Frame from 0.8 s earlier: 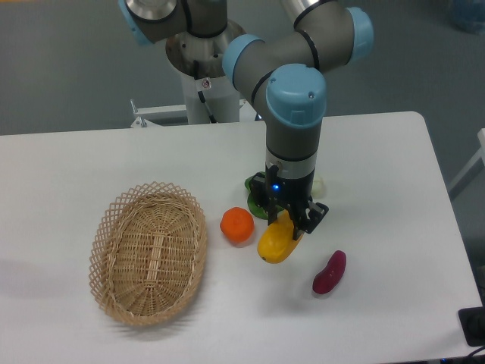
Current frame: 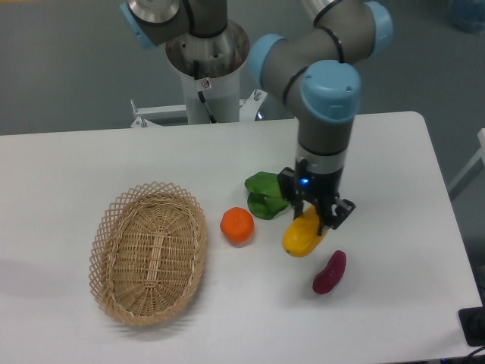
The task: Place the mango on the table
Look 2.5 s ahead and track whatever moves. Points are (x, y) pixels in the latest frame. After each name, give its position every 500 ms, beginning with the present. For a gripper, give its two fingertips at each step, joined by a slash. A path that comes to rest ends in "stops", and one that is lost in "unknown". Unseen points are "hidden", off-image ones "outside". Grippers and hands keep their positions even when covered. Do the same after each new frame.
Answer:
yellow mango: (305, 232) (327, 234) (328, 228) (328, 222) (324, 224) (327, 228)
gripper: (319, 231)/(300, 220) (342, 236)/(325, 224) (347, 222)/(334, 209) (340, 223)/(327, 210) (336, 224)/(322, 211) (351, 230)/(322, 203)

